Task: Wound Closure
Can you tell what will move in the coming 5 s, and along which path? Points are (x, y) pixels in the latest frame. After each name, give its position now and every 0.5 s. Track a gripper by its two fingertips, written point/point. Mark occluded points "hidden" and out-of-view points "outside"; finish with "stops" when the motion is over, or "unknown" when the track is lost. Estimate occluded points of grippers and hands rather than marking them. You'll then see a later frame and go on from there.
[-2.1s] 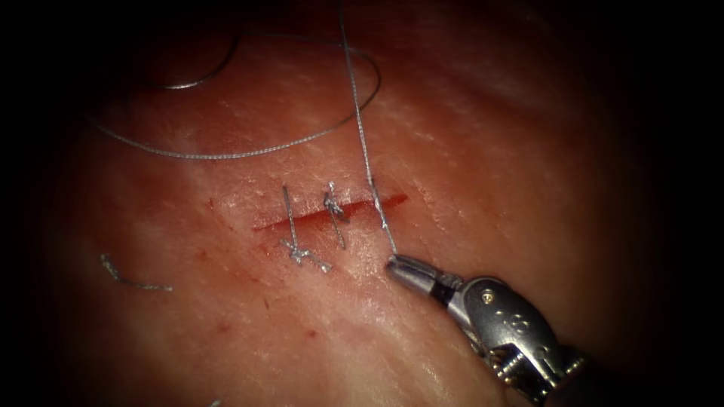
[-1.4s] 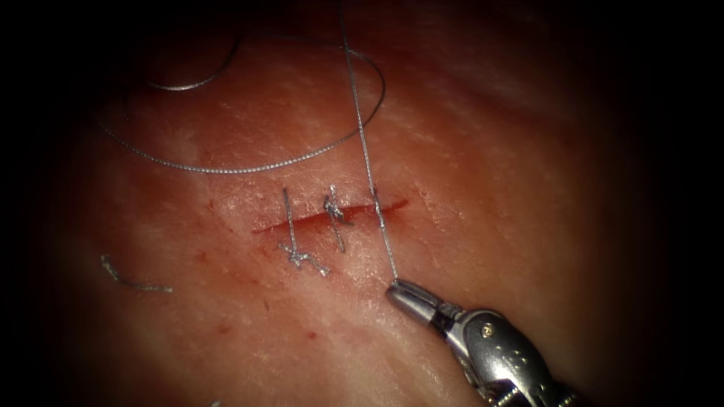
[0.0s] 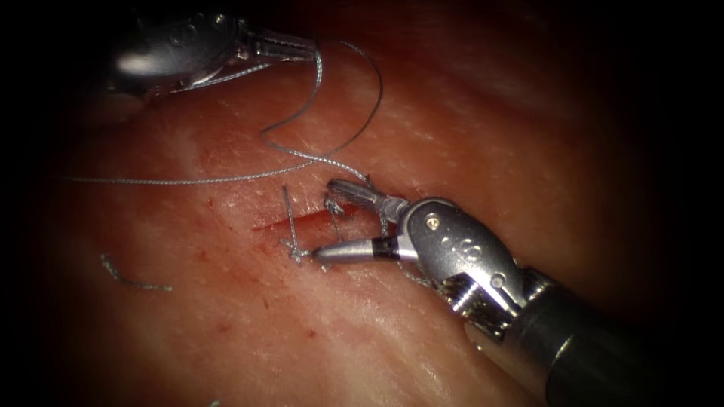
gray suture thread: (260, 132) (259, 140) (258, 147) (264, 173) (268, 178) (270, 181) (271, 184) (274, 188) (274, 190) (268, 189) (261, 181)
left gripper: (316, 44)/(315, 55) (308, 78)/(307, 91) (300, 112)/(300, 127) (335, 185)/(334, 198) (363, 189)/(362, 201) (374, 179)/(372, 190) (380, 170)/(378, 180) (379, 170)/(377, 181) (378, 173)/(376, 184) (370, 175)/(368, 186) (362, 190)/(359, 202)
right gripper: (329, 185)/(312, 256) (284, 149)/(267, 203) (239, 112)/(222, 150) (316, 95)/(304, 136) (367, 110)/(372, 161) (369, 147)/(390, 204) (360, 189)/(396, 250) (398, 225)/(441, 268) (393, 253)/(431, 286) (388, 258)/(408, 275) (386, 244)/(393, 251)

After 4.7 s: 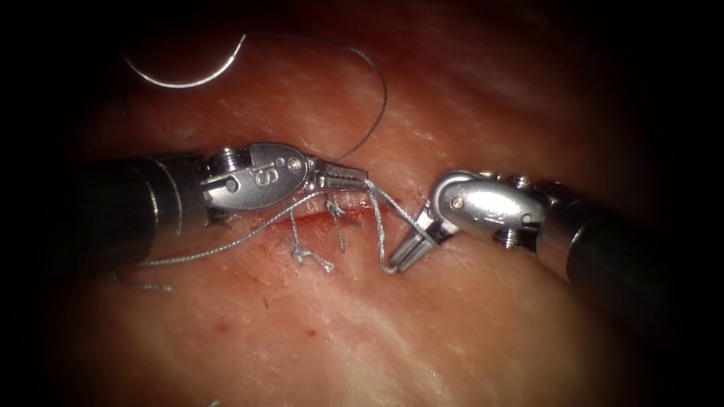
gray suture thread: (266, 188) (258, 176) (255, 185) (251, 200) (249, 225) (248, 230) (250, 234) (252, 237) (252, 234) (252, 230) (251, 226)
left gripper: (368, 174)/(365, 185) (358, 200)/(355, 213) (357, 276)/(355, 289) (356, 332)/(354, 345) outside outside outside outside outside outside outside
right gripper: (390, 263)/(399, 270) (382, 232)/(389, 239) (380, 184)/(386, 192) (374, 153)/(381, 162) (372, 150)/(378, 160) (369, 123)/(373, 133) (381, 122)/(387, 132) (387, 129)/(393, 138) (394, 131)/(403, 149) (401, 133)/(413, 161) (408, 135)/(423, 172)

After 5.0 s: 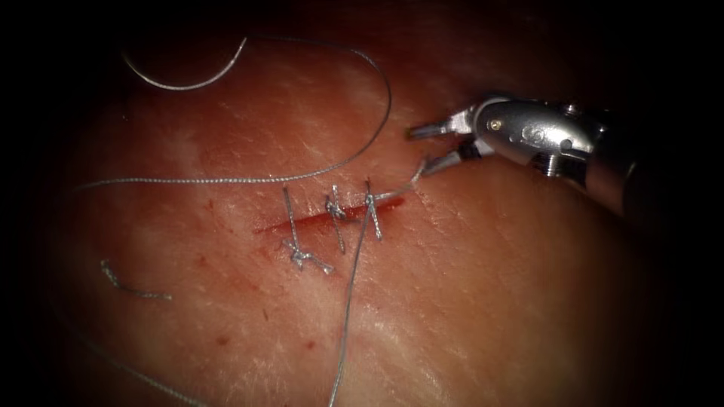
gray suture thread: (251, 226) (251, 201) (248, 176) (257, 156) (275, 139) (276, 139) (277, 139) (280, 145) (282, 150) (284, 154) (284, 156)
left gripper: outside (318, 339)/(317, 358) (309, 279)/(307, 297) (325, 191)/(323, 208) (362, 112)/(360, 127) (382, 145)/(379, 157) (402, 177)/(398, 187) (402, 195)/(399, 205) (403, 212)/(400, 223) (403, 225)/(400, 237) (401, 232)/(397, 244)
right gripper: (408, 135)/(423, 172) (478, 77)/(480, 138) (413, 79)/(407, 139) (345, 134)/(340, 172) (333, 198)/(333, 211) (355, 181)/(351, 211) (378, 164)/(370, 211) (395, 174)/(381, 215) (412, 184)/(393, 218) (421, 190)/(399, 217) (417, 192)/(399, 209)

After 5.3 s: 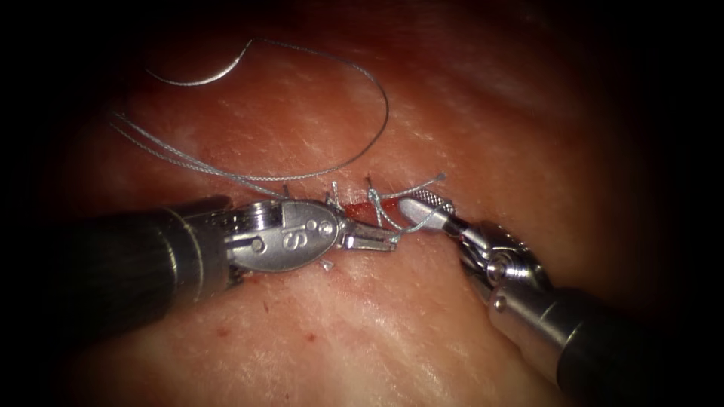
gray suture thread: (284, 157) (282, 151) (281, 145) (277, 120) (276, 109) (279, 113) (281, 120) (280, 139) stops
left gripper: (399, 236)/(396, 248) (383, 215)/(380, 226) (367, 193)/(364, 204) (359, 64)/(355, 72) outside outside outside outside outside outside outside
right gripper: (415, 192)/(399, 203) (402, 187)/(391, 196) (389, 182)/(382, 189) (374, 208)/(368, 216) (373, 224)/(366, 234) (372, 228)/(365, 238) (371, 232)/(363, 248) (383, 248)/(359, 307) (410, 223)/(380, 294) (384, 138)/(350, 194) (344, 120)/(310, 173)

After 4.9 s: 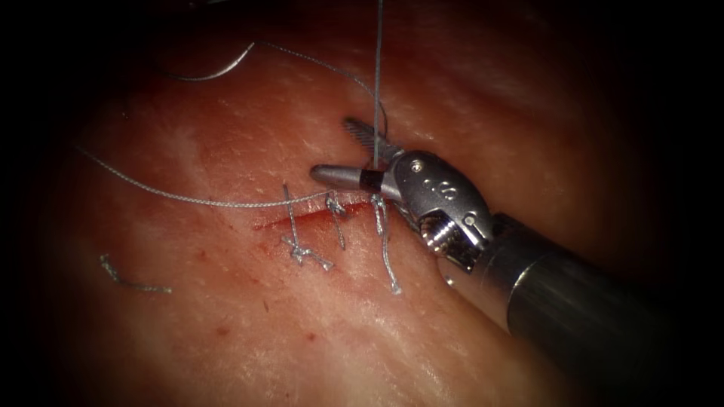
curved suture needle: (195, 64) (195, 64) (195, 64) (196, 64) (197, 64) (201, 64) (207, 64) (210, 64) stops
gray suture thread: (284, 142) (281, 140) (279, 138) (278, 136) (277, 133) (278, 135) (282, 144) (288, 140) (267, 130) (252, 142) (248, 161)
left gripper: outside outside outside outside outside outside (372, 42)/(364, 50) (385, 11)/(381, 50) (380, 15)/(375, 76) (373, 18)/(374, 91) (353, 13)/(361, 103)
right gripper: (345, 120)/(311, 173) (338, 123)/(305, 175) (332, 126)/(300, 177) (388, 125)/(356, 175) (460, 122)/(428, 172) (492, 128)/(461, 178) (465, 146)/(434, 197) (496, 119)/(460, 173) (528, 114)/(493, 169) (483, 90)/(463, 123) (416, 67)/(411, 77)

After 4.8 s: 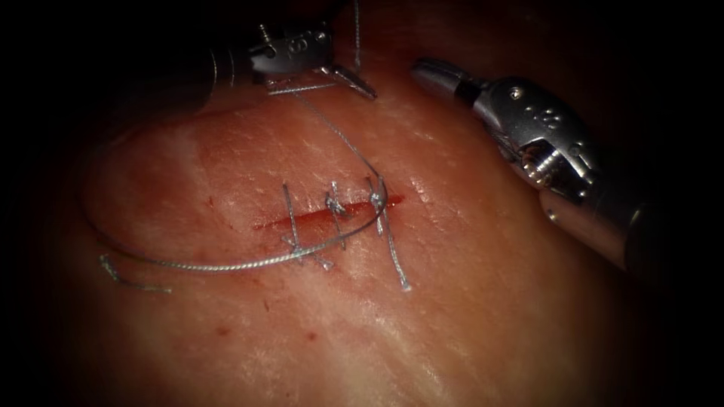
gray suture thread: (249, 159) (246, 164) (246, 164) (246, 164) (246, 164) (246, 164) (246, 164) (246, 164) (242, 161) (238, 155) (236, 140)
left gripper: (369, 16)/(374, 97) (328, 8)/(340, 112) (328, 8)/(340, 112) (332, 11)/(344, 113) (361, 32)/(372, 122) (414, 114)/(415, 195) (462, 244)/(443, 311) (442, 257)/(420, 306) (430, 267)/(412, 304) (423, 237)/(414, 257) (414, 180)/(410, 192)
right gripper: (419, 62)/(413, 72) (413, 75)/(407, 85) (413, 75)/(407, 85) (424, 102)/(417, 116) (460, 109)/(439, 146) (481, 118)/(453, 169) (480, 125)/(454, 178) (477, 129)/(450, 181) (474, 134)/(447, 186) (474, 139)/(446, 191) (462, 158)/(435, 213)

